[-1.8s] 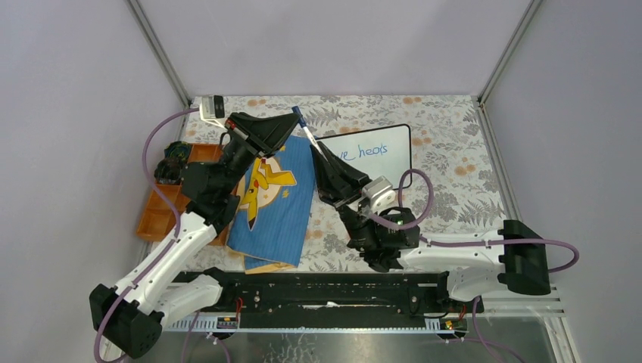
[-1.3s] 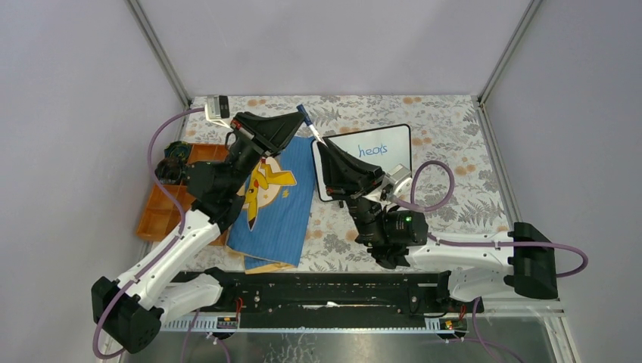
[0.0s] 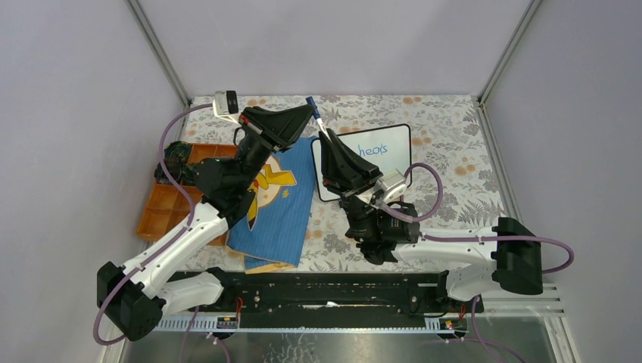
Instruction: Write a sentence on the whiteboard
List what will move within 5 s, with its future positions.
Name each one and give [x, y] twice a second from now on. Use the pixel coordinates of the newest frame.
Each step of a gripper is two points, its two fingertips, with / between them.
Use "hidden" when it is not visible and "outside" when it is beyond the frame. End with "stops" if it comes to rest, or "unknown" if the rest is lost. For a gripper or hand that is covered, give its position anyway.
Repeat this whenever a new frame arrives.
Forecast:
white marker with blue cap: [326, 132] [321, 134] [329, 138] [337, 143] [335, 144] [334, 145] [332, 146] stops
robot's left gripper: [316, 107]/[315, 107] [333, 124]/[328, 126] [319, 121]/[314, 126] [320, 113]/[317, 117] [321, 114]/[318, 117] [320, 114]/[318, 116] [318, 114]/[318, 115] [318, 118]/[318, 118] [318, 119]/[318, 119] [322, 120]/[322, 120] [336, 136]/[334, 137]
robot's right gripper: [323, 130]/[326, 129] [318, 132]/[321, 130] [331, 135]/[334, 133] [336, 142]/[338, 140] [333, 143]/[336, 141] [333, 143]/[335, 142] [330, 144]/[333, 142] stops

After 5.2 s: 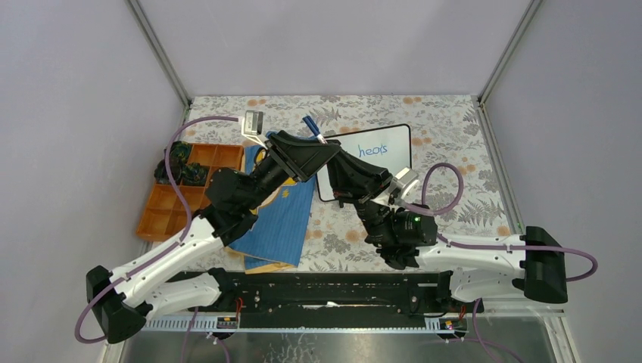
white marker with blue cap: [328, 147] [333, 150] [327, 153] [320, 151] [320, 173] [318, 201] [315, 206] [314, 207] [313, 208] [314, 209] [326, 212]
robot's left gripper: [340, 142]/[341, 144] [324, 135]/[324, 137] [328, 137]/[328, 138] [319, 134]/[319, 134] [327, 167]/[327, 167] [326, 193]/[326, 193] [323, 198]/[323, 198] [323, 201]/[323, 201] [323, 203]/[323, 203] [322, 203]/[322, 203] [316, 186]/[324, 206]
robot's right gripper: [326, 144]/[328, 142] [332, 148]/[334, 146] [326, 151]/[328, 149] [315, 174]/[341, 149] [345, 197]/[366, 171] [321, 222]/[332, 205] [311, 216]/[319, 204] [308, 212]/[315, 202] [307, 211]/[311, 204] [308, 209]/[308, 209] [315, 211]/[315, 211]

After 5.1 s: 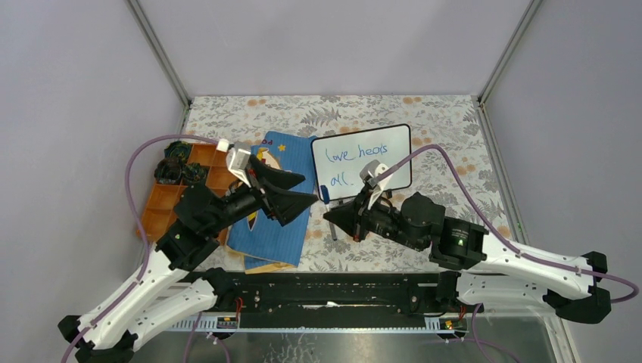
white marker with blue cap: [329, 213] [382, 201] [428, 189] [434, 177] [434, 184] [434, 185] [434, 185] [434, 185] [434, 185] hidden [434, 185]
robot's left gripper: [307, 179]/[319, 197] [280, 161]/[303, 165] [279, 162]/[306, 167] [280, 165]/[306, 173] [279, 165]/[304, 173] [280, 166]/[305, 174] [280, 166]/[305, 175] [279, 167]/[304, 176] [279, 168]/[305, 175] [282, 170]/[310, 174] [281, 170]/[310, 171]
robot's right gripper: [326, 212]/[326, 212] [387, 195]/[387, 195] [433, 192]/[433, 192] [441, 174]/[441, 174] [438, 184]/[438, 184] [434, 185]/[438, 186] [432, 183]/[442, 186] [431, 181]/[450, 188] [460, 145]/[481, 164] [385, 151]/[420, 153] [366, 164]/[400, 161]

